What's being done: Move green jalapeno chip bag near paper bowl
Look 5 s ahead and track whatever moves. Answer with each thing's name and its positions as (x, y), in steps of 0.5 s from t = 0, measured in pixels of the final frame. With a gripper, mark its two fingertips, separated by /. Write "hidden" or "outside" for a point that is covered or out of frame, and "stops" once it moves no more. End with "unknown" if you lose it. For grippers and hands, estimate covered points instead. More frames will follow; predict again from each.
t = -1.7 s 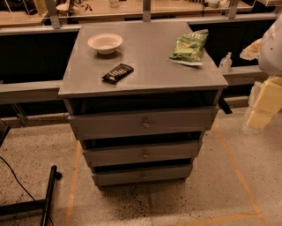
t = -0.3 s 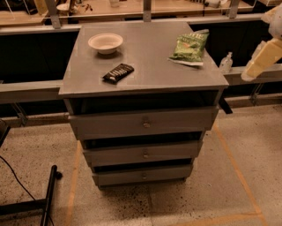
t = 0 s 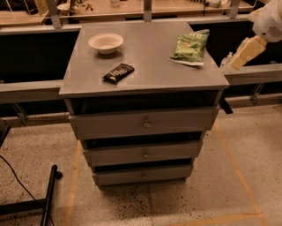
robot gripper: (225, 70)/(229, 61) (196, 65)/(201, 55) (185, 60)/(190, 49) (183, 54)/(188, 44) (181, 49)/(186, 38) (176, 47)/(181, 37) (175, 50)/(181, 40) (176, 53)/(181, 43) (178, 52)/(182, 44) (182, 50)/(184, 44) (183, 49)/(185, 45)

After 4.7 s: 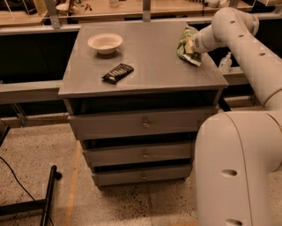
green jalapeno chip bag: (190, 46) (190, 46) (190, 46) (190, 46) (190, 46) (189, 45) (187, 40) (185, 32) (176, 24) (164, 21) (152, 18)
robot gripper: (183, 49)/(185, 45) (183, 49)/(185, 45) (183, 49)/(185, 45) (183, 49)/(185, 45) (183, 49)/(185, 45) (182, 48)/(184, 44) (181, 44)/(183, 39) (179, 37)/(182, 31) (170, 29)/(172, 23) (158, 25)/(160, 20) (145, 22)/(147, 17)

